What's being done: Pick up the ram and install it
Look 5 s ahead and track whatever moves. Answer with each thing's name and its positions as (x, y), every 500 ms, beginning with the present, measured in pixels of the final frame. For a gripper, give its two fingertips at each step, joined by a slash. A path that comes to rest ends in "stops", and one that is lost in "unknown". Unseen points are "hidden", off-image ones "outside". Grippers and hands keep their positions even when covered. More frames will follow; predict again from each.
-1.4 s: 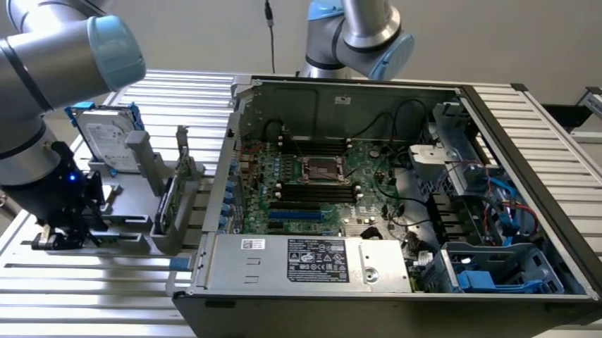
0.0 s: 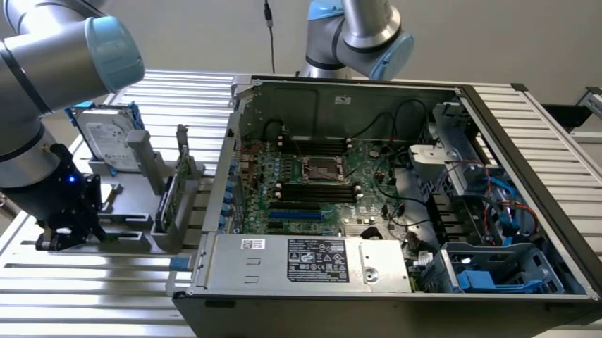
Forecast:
green RAM stick: (96, 237) (96, 236) (96, 236) (96, 235) (94, 230) (92, 226) (86, 221) (74, 214) (74, 205) (78, 195) (88, 184)
gripper: (97, 237)/(96, 240) (97, 237)/(96, 239) (96, 237)/(95, 239) (95, 236)/(94, 238) (94, 234)/(93, 236) (90, 230)/(89, 232) (85, 223)/(84, 225) (79, 214)/(78, 217) (77, 205)/(75, 208) (82, 196)/(81, 198) (92, 185)/(91, 188)

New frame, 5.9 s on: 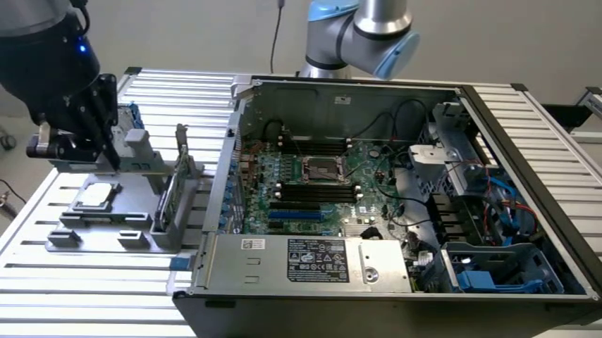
green RAM stick: (111, 164) (125, 157) (140, 150) (154, 143) (175, 142) (195, 141) (215, 139) (234, 137) (254, 135) (266, 129) (280, 126)
gripper: (111, 165)/(110, 167) (124, 154)/(123, 156) (139, 145)/(138, 147) (158, 142)/(157, 144) (178, 141)/(178, 143) (199, 140)/(198, 142) (219, 139)/(218, 141) (239, 138)/(238, 140) (256, 135)/(256, 137) (268, 129)/(268, 131) (281, 125)/(281, 127)

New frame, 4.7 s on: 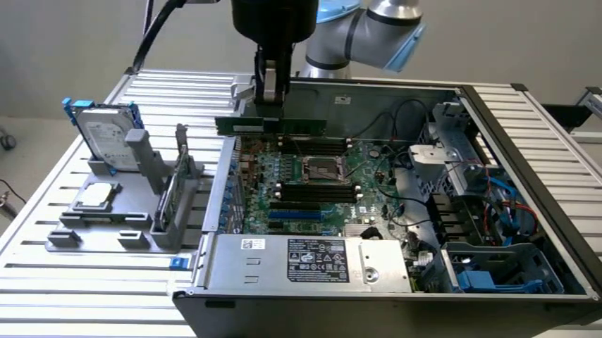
green RAM stick: (271, 127) (286, 125) (299, 127) (311, 131) (316, 132) (321, 133) (325, 135) (325, 137) stops
gripper: (273, 127)/(273, 129) (287, 125)/(287, 127) (302, 128)/(302, 130) (313, 131)/(313, 133) (319, 130)/(319, 132) (323, 131)/(323, 133) (325, 135)/(325, 137) (326, 139)/(326, 141) stops

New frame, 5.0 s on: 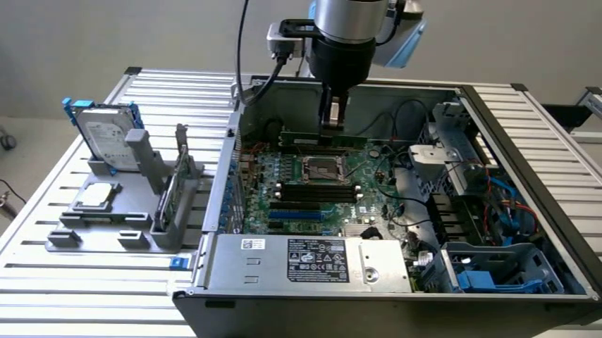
green RAM stick: (325, 141) (325, 142) (325, 143) (325, 143) (325, 143) (324, 146) (324, 151) (323, 156) (323, 161) (322, 165) (321, 170)
gripper: (324, 141)/(324, 143) (325, 143)/(325, 145) (325, 143)/(325, 145) (325, 143)/(325, 145) (325, 143)/(325, 145) (324, 146)/(324, 148) (324, 151)/(324, 153) (323, 156)/(323, 157) (323, 161)/(323, 162) (322, 166)/(322, 167) (322, 170)/(322, 172)

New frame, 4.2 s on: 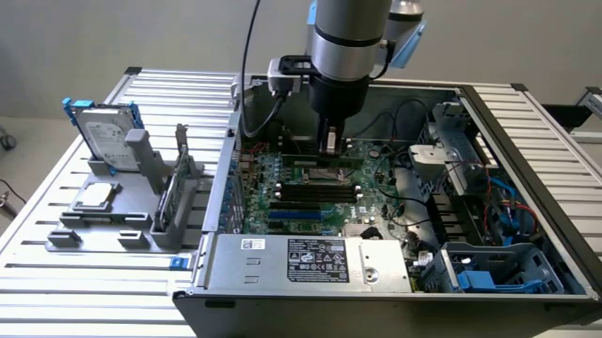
green RAM stick: (323, 162) (322, 167) (321, 172) (320, 177) (320, 181) (320, 184) (320, 186) stops
gripper: (322, 163)/(322, 164) (322, 168)/(322, 169) (321, 172)/(321, 174) (321, 177)/(321, 179) (320, 181)/(320, 183) (320, 185)/(320, 187) (320, 188)/(320, 190) stops

